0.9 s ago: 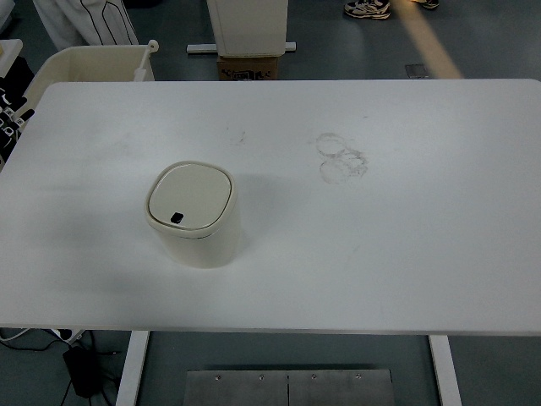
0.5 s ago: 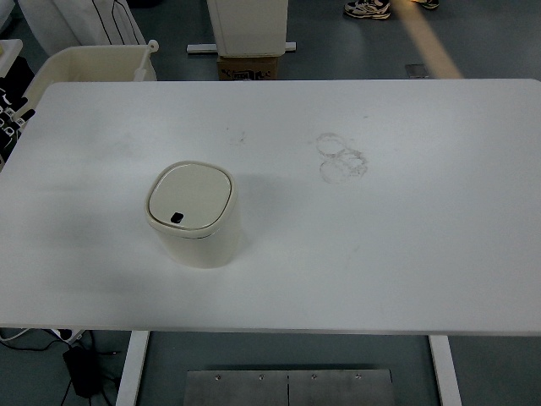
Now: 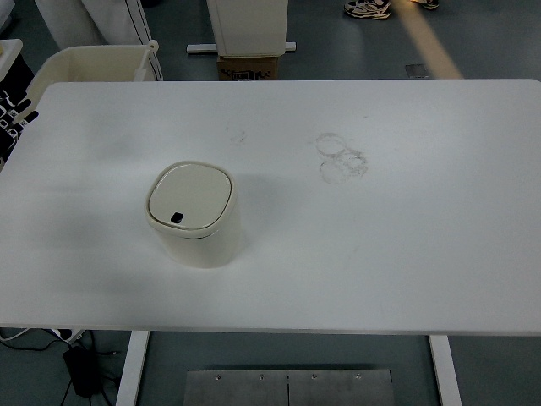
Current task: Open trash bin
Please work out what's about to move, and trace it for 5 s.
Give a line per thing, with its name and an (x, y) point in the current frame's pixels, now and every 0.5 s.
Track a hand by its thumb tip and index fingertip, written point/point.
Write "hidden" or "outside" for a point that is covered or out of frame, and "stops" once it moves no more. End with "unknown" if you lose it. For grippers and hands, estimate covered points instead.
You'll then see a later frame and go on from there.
black and white robot hand: (24, 92)/(8, 84) (29, 96)/(13, 89) (29, 95)/(13, 88) (39, 77)/(22, 66) (83, 60)/(72, 37) (141, 72)/(140, 31) (181, 121)/(193, 65) (196, 180)/(226, 118) (177, 221)/(225, 160) (161, 242)/(213, 183) (159, 249)/(210, 192)

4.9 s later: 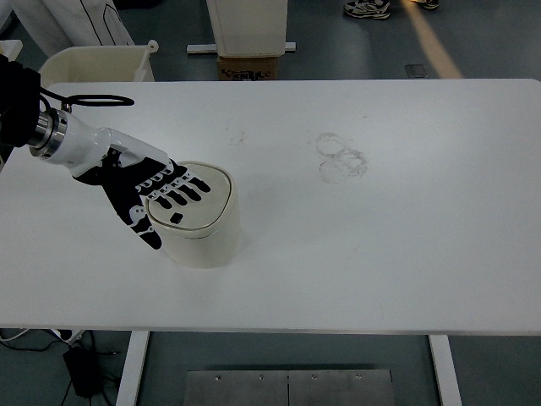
black and white robot hand: (159, 248)/(210, 190) (160, 254)/(210, 198) (160, 256)/(209, 199) (174, 217)/(225, 155) (192, 133)/(229, 77) (206, 63)/(229, 13) outside outside (48, 34)/(35, 27) (56, 62)/(41, 54) (64, 84)/(47, 76)

